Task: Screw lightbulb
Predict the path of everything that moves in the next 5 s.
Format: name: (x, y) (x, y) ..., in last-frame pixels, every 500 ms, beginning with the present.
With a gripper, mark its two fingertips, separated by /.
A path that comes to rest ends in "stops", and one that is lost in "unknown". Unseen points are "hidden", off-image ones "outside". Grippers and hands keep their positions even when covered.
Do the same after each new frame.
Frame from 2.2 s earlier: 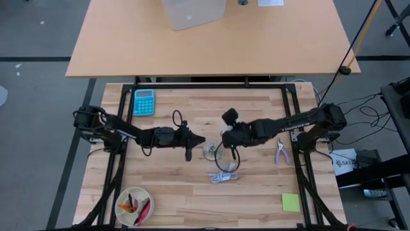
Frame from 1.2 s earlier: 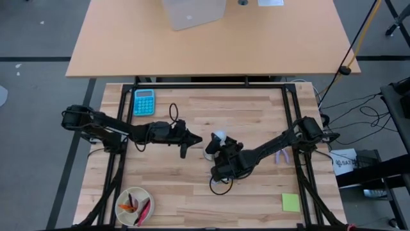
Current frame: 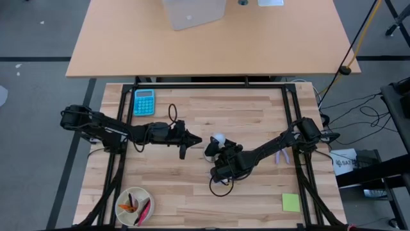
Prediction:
white light bulb: (218, 141) (218, 141) (218, 142) (217, 143) (217, 144) (216, 145) (215, 148) (213, 150) stops
robot's left gripper: (202, 139)/(202, 140) (202, 139)/(202, 140) (202, 139)/(202, 140) (202, 139)/(202, 140) (202, 139)/(202, 140) (202, 139)/(202, 140) (202, 139)/(202, 140) (202, 139)/(202, 140) (202, 139)/(202, 140) (202, 140)/(202, 141) (200, 147)/(200, 148)
robot's right gripper: (221, 138)/(211, 137) (220, 139)/(211, 138) (219, 141)/(210, 141) (219, 141)/(209, 141) (219, 141)/(209, 142) (218, 141)/(208, 142) (217, 142)/(207, 143) (216, 142)/(206, 142) (219, 143)/(211, 140) (232, 146)/(234, 136) (236, 154)/(236, 153)

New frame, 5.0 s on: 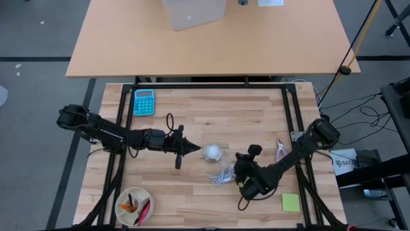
white light bulb: (213, 151) (213, 151) (213, 151) (213, 147) (213, 144) (213, 141) (217, 138) (218, 138) (217, 137) stops
robot's left gripper: (200, 147)/(200, 148) (204, 145)/(204, 145) (206, 141)/(206, 141) (206, 142)/(206, 142) (206, 141)/(206, 141) (206, 141)/(206, 141) (205, 140)/(205, 140) (205, 140)/(205, 140) stops
robot's right gripper: (236, 154)/(236, 153) (230, 158)/(230, 158) (218, 160)/(218, 160) (214, 154)/(214, 154) (214, 150)/(214, 150) (213, 147)/(213, 147) (212, 145)/(212, 145) (215, 153)/(215, 153) (221, 145)/(221, 145) (222, 138)/(222, 138) (221, 139)/(221, 139)

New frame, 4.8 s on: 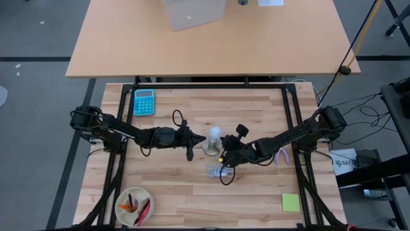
robot's right gripper: (221, 138)/(221, 138) (226, 137)/(226, 137) (223, 133)/(223, 133) (221, 134)/(221, 134) (222, 132)/(222, 132) (219, 131)/(219, 131) (219, 130)/(219, 130) (216, 130)/(216, 130) stops

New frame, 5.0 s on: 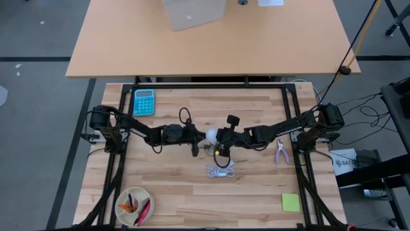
robot's left gripper: (210, 135)/(210, 135) (210, 135)/(210, 135) (211, 136)/(211, 136) (210, 136)/(210, 136) (210, 136)/(210, 136) (206, 138)/(206, 138) (208, 143)/(208, 143) (208, 142)/(208, 142) (208, 142)/(208, 142) (208, 139)/(208, 139) (209, 145)/(209, 145)
robot's right gripper: (216, 133)/(216, 133) (216, 135)/(216, 135) (218, 137)/(218, 137) (223, 138)/(223, 138) (225, 142)/(225, 142) (223, 139)/(223, 139) (222, 133)/(222, 133) (220, 133)/(220, 133) (219, 132)/(219, 132) stops

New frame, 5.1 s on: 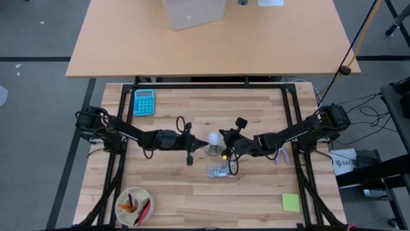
robot's left gripper: (209, 143)/(209, 143) (209, 139)/(209, 139) (208, 133)/(208, 133) (206, 132)/(206, 132) (206, 145)/(206, 145) (208, 143)/(208, 143) (207, 139)/(207, 139) (206, 133)/(206, 133) (205, 140)/(205, 140) stops
robot's right gripper: (220, 130)/(220, 130) (220, 133)/(220, 133) (219, 138)/(219, 138) (221, 142)/(221, 142) (220, 134)/(220, 134) (217, 134)/(217, 134) (218, 137)/(218, 137) (219, 145)/(219, 145) (221, 134)/(221, 134) (215, 131)/(215, 131) (214, 131)/(214, 131)

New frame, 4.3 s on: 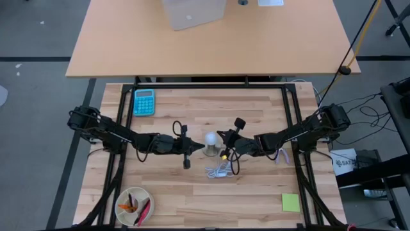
white light bulb: (211, 139) (209, 142) (207, 144) (206, 146) (206, 146) (207, 145) stops
robot's left gripper: (205, 145)/(205, 145) (207, 144)/(207, 144) (207, 139)/(207, 139) (203, 130)/(203, 130) (203, 132)/(203, 132) (203, 149)/(203, 149) (204, 148)/(204, 148) (203, 142)/(203, 142) (203, 137)/(203, 137) (203, 148)/(203, 148) (204, 142)/(204, 142)
robot's right gripper: (217, 131)/(217, 131) (214, 130)/(214, 130) (215, 133)/(215, 133) (216, 144)/(216, 144) (218, 143)/(218, 143) (214, 138)/(214, 138) (213, 139)/(213, 139) (215, 144)/(215, 144) (217, 149)/(217, 149) (216, 137)/(216, 137) (214, 140)/(214, 140)

